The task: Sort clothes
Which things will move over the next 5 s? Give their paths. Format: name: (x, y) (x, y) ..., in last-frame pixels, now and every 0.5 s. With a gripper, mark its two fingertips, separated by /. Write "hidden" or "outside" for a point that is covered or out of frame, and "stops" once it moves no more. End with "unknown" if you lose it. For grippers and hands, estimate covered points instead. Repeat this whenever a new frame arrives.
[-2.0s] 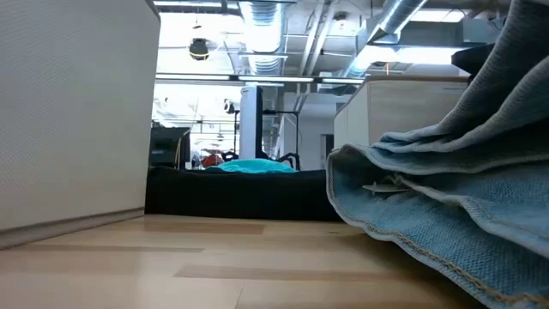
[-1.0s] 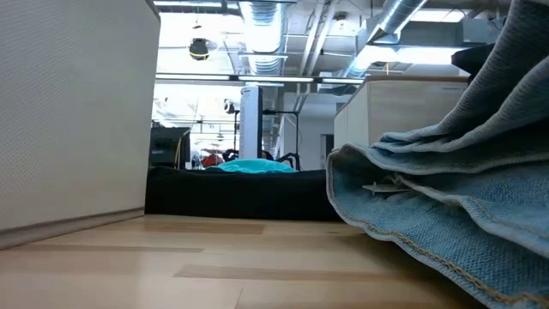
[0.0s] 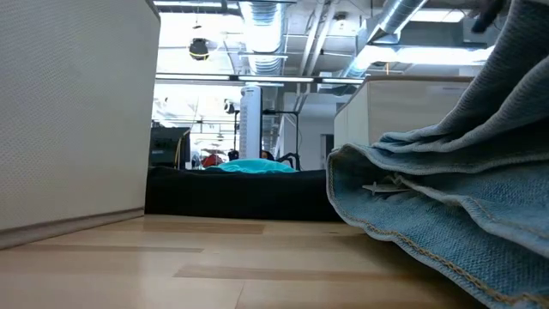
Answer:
light blue jeans: (476, 176) (476, 176) (476, 176) (476, 176) (476, 176) (476, 176) (476, 176) (476, 176) (475, 172) (471, 161) (463, 155)

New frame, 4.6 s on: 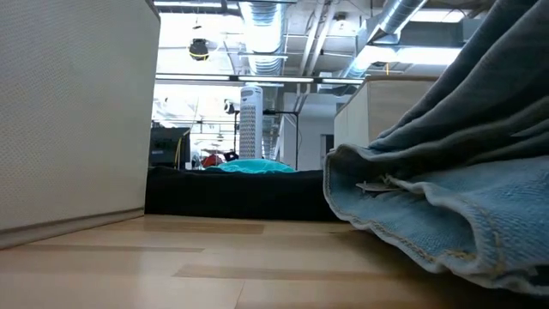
light blue jeans: (470, 159) (461, 154) (420, 165) (371, 152) (423, 118) (381, 38) (387, 32) (390, 40) (388, 49) (379, 58) (393, 72)
robot's right gripper: outside outside outside outside outside outside outside outside outside outside (408, 17)/(408, 17)

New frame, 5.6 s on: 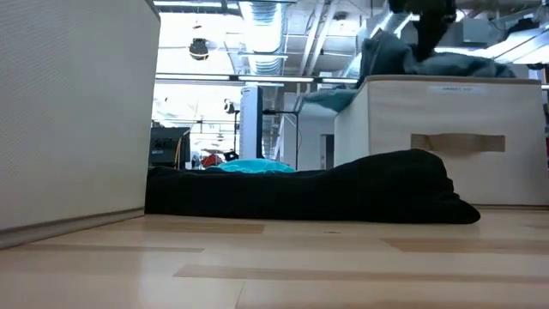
light blue jeans: (410, 89) (437, 129) stops
robot's left gripper: outside outside outside outside (187, 12)/(188, 9) (176, 67)/(186, 59) (161, 132)/(174, 127) (140, 162)/(159, 159) (125, 197)/(147, 198) (127, 206)/(141, 207) (134, 206)/(136, 206)
robot's right gripper: (424, 70)/(424, 70) (448, 114)/(448, 114) (435, 110)/(439, 110) (384, 36)/(395, 45) outside (270, 13)/(281, 27) outside/(276, 16) outside/(274, 11) stops

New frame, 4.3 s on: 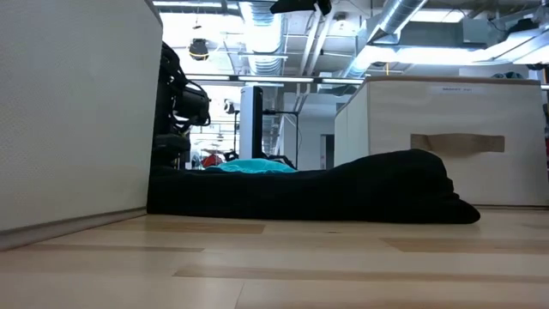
small black garment: (150, 184) (150, 184) (154, 169) (158, 152) (161, 144) (159, 150) (144, 146) hidden hidden hidden hidden
robot's left gripper: (122, 204)/(143, 206) (135, 206)/(138, 207) (138, 185)/(139, 185) (149, 110)/(150, 110) (142, 109)/(143, 109) (143, 125)/(149, 124) (112, 116)/(128, 114) (84, 134)/(106, 133) (56, 162)/(81, 162) (57, 168)/(82, 168) (107, 128)/(128, 124)

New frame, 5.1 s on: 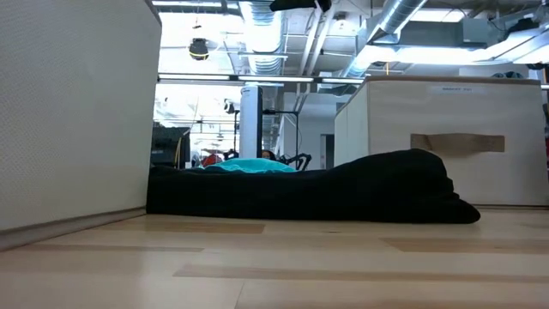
beige fabric basket: (76, 116) (76, 116) (76, 116) (76, 116) (76, 116) (75, 116) (74, 116) (78, 115) (85, 116) (95, 115) (98, 101)
robot's left gripper: (105, 127)/(127, 122) (178, 96)/(194, 88) (186, 127)/(200, 124) (177, 147)/(187, 143) (184, 135)/(195, 131) (182, 146)/(193, 145) (168, 167)/(175, 165) (185, 171)/(188, 166) (179, 190)/(180, 187) (179, 201)/(178, 198) (175, 202)/(176, 202)
robot's right gripper: outside/(274, 7) outside/(275, 12) outside/(274, 10) outside/(274, 8) outside/(274, 8) outside/(274, 8) outside/(275, 12) (268, 3)/(278, 20) stops

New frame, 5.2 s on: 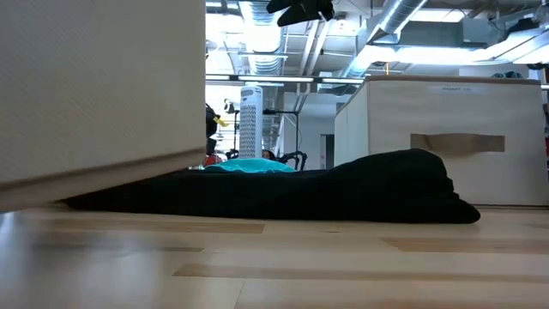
dark denim garment: (199, 180) (199, 180) (199, 169) (198, 159) (198, 154) (198, 154) (198, 154) (198, 154) (198, 149) (200, 128) (204, 93)
beige fabric basket: (99, 95) (95, 130) stops
turquoise garment: (252, 170) (258, 168) (263, 166) (263, 166) (263, 166) (263, 166) (263, 166) (264, 168) stops
robot's left gripper: (175, 202)/(175, 202) (181, 185)/(181, 185) (188, 159)/(188, 159) (186, 137)/(186, 137) (184, 128)/(185, 128) (185, 128)/(185, 128) (185, 128)/(186, 128) (185, 128)/(186, 127) (185, 125)/(185, 125) (186, 94)/(186, 94) (185, 42)/(185, 42)
robot's right gripper: (270, 7)/(280, 22) (270, 6)/(279, 22) (270, 6)/(279, 22) (270, 6)/(279, 22) (277, 63)/(291, 77) (267, 123)/(284, 129) (264, 168)/(283, 170) (261, 196)/(281, 199) (260, 196)/(280, 202) stops

